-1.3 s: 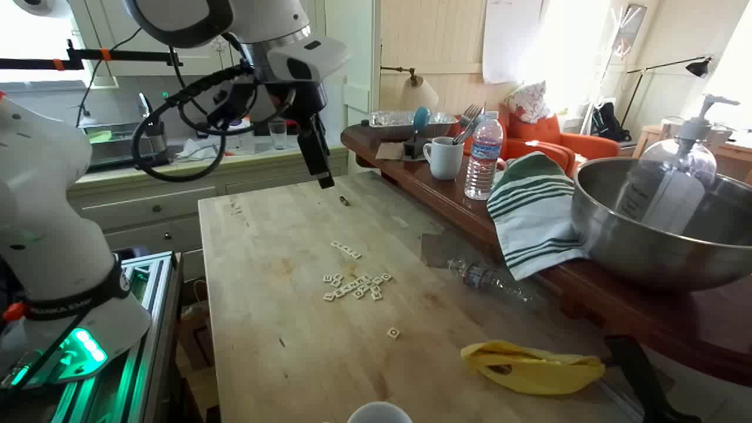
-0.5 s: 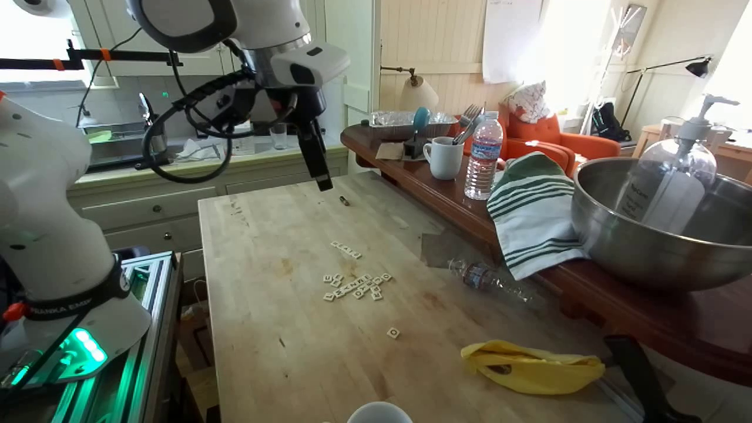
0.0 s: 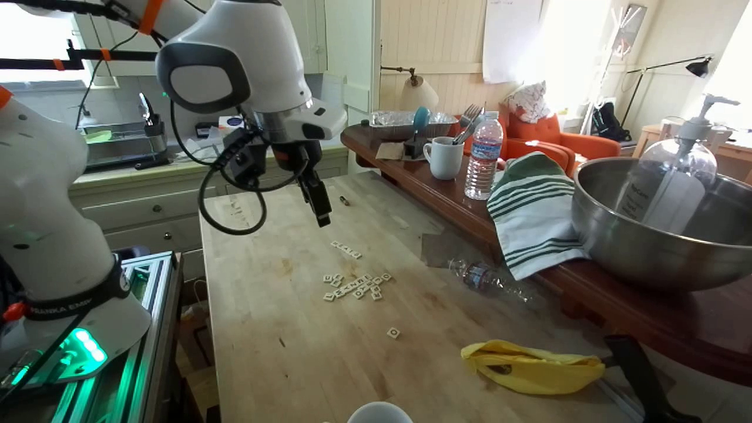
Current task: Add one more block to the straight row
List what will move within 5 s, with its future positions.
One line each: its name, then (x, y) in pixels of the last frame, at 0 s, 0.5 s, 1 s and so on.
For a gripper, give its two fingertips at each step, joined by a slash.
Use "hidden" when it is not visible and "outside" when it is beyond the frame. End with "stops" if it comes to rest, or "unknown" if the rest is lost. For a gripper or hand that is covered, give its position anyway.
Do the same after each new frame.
gripper: (324, 225)/(311, 202) (346, 255)/(338, 247) (332, 279)/(332, 279) (334, 283)/(334, 282) (336, 284)/(336, 284) (338, 286)/(338, 286) (341, 289)/(340, 289) (346, 289)/(346, 289) (345, 293)/(345, 293) (340, 301)/(339, 301) (328, 304)/(328, 304)

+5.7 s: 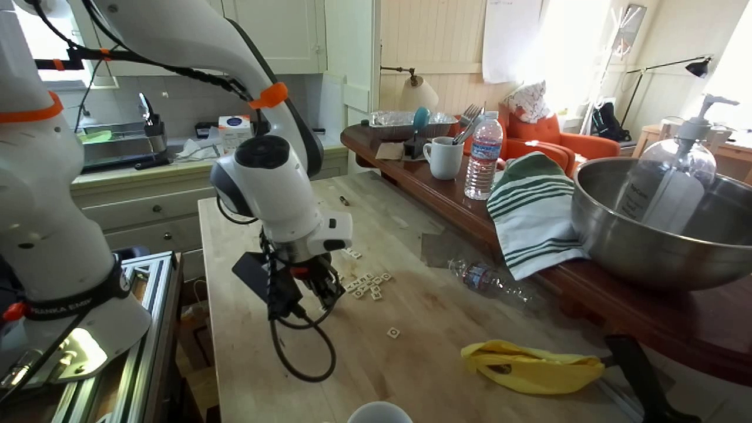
cream letter tile: hidden (330, 293) (327, 284) (324, 273) (319, 261) (315, 253) (318, 247) (323, 244) (327, 242) stops
gripper: (328, 304)/(328, 304) (328, 296)/(328, 295) (327, 281)/(327, 281) (324, 270)/(324, 270) (319, 259)/(319, 259) (315, 251)/(315, 251) (318, 245)/(318, 245) (324, 241)/(324, 241) (328, 240)/(328, 239) stops

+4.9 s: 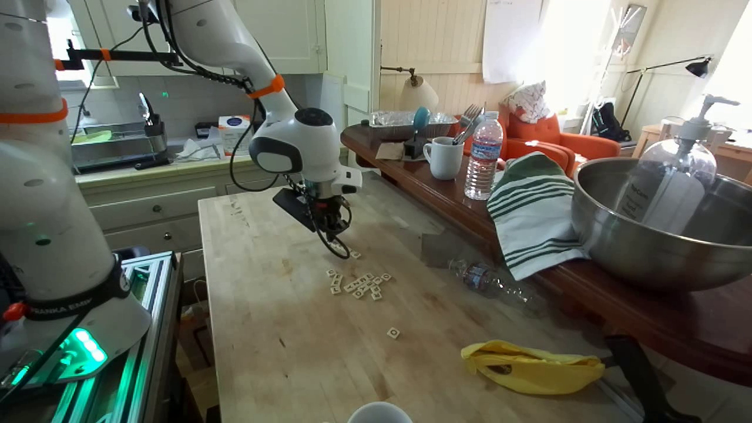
gripper: (332, 239)/(331, 238) (332, 239)/(331, 238) (332, 239)/(332, 239) (332, 239)/(332, 238) (332, 239)/(331, 238) (332, 239)/(332, 239) (332, 239)/(332, 239) (331, 237)/(331, 237) (332, 232)/(330, 231) (345, 237)/(329, 230) (354, 234)/(328, 223)

